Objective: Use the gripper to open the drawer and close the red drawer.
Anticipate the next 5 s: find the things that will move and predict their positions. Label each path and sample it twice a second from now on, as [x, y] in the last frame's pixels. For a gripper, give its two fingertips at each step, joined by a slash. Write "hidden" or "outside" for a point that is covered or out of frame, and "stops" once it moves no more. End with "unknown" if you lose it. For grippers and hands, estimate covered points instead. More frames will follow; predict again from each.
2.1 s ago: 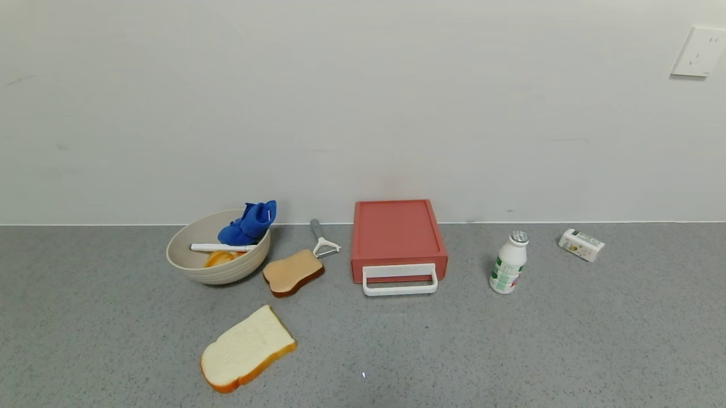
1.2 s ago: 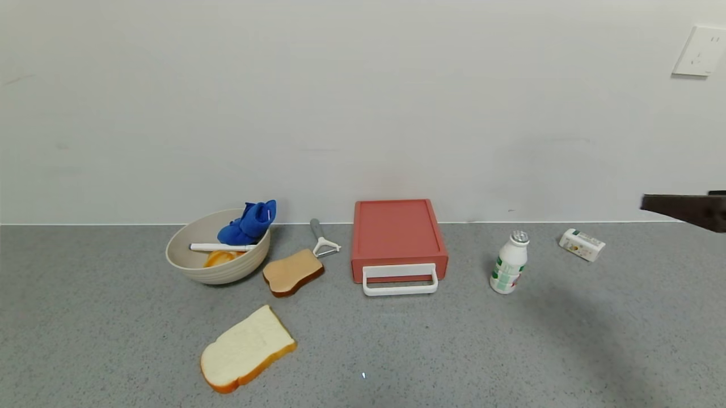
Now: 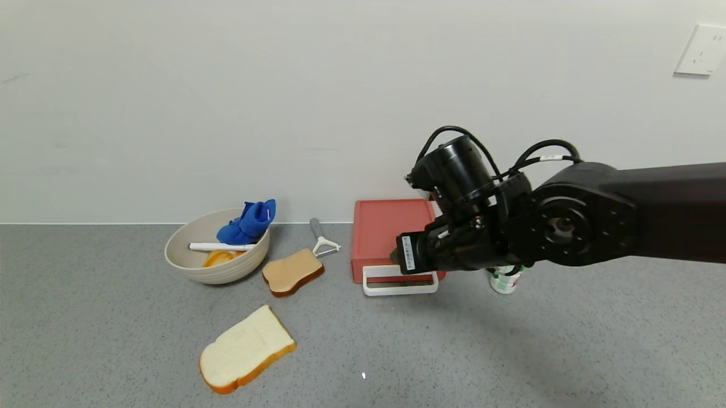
red drawer with white handle: [398, 249] [398, 249] [398, 249] [398, 250] [399, 255] [401, 271] [403, 291] [404, 304] [405, 316] stops
robot's right gripper: [397, 259]/[434, 254] [385, 271]/[388, 270] [378, 276]/[381, 276] [376, 279]/[379, 279] [378, 293]/[380, 293] [378, 314]/[381, 314] [372, 339]/[375, 339] [368, 356]/[372, 356] [366, 373]/[370, 372] [366, 369]/[370, 369] [390, 309]/[394, 309]

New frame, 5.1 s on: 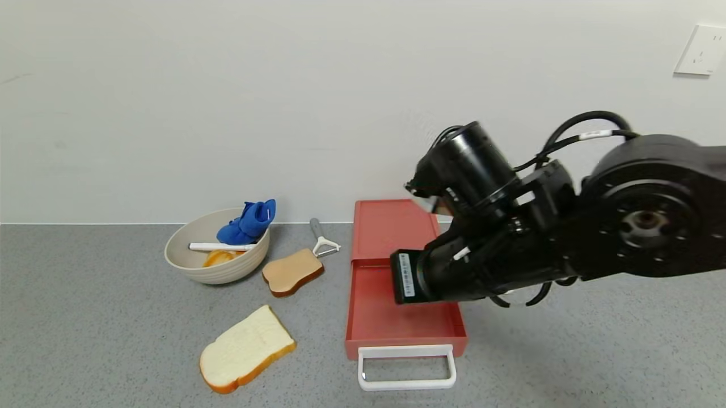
red drawer with white handle: [405, 318] [405, 318] [405, 318] [405, 318] [405, 318] [405, 318] [405, 318] [405, 318] [404, 318] [402, 308] [402, 288]
robot's right gripper: [395, 300]/[399, 300] [473, 241]/[476, 241] [519, 240]/[521, 240] [517, 257]/[519, 257] [492, 329]/[495, 328] [451, 373]/[454, 372] [432, 372]/[435, 372] [425, 367]/[428, 367] [422, 359]/[425, 359] [416, 342]/[419, 341] [415, 320]/[418, 320]

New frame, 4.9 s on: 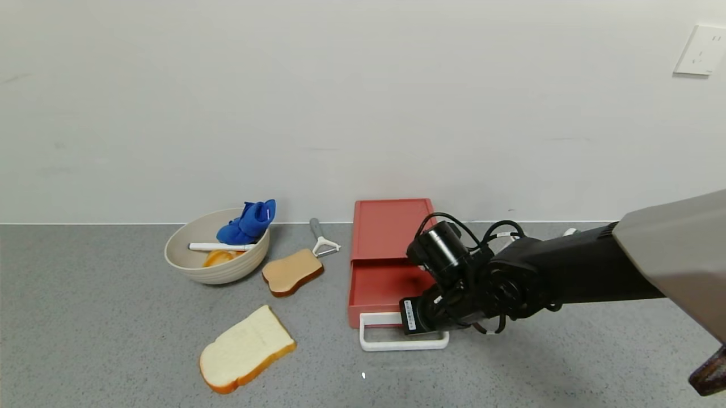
red drawer with white handle: [402, 290] [401, 272] [399, 255] [398, 250] stops
robot's right gripper: [415, 323]/[418, 323] [413, 300]/[415, 300] [409, 282]/[411, 282] [407, 276]/[409, 276] [407, 273]/[409, 273] [418, 254]/[421, 254] [475, 257]/[477, 256] [553, 263]/[556, 261] [644, 309]/[661, 297] [713, 374]/outside outside

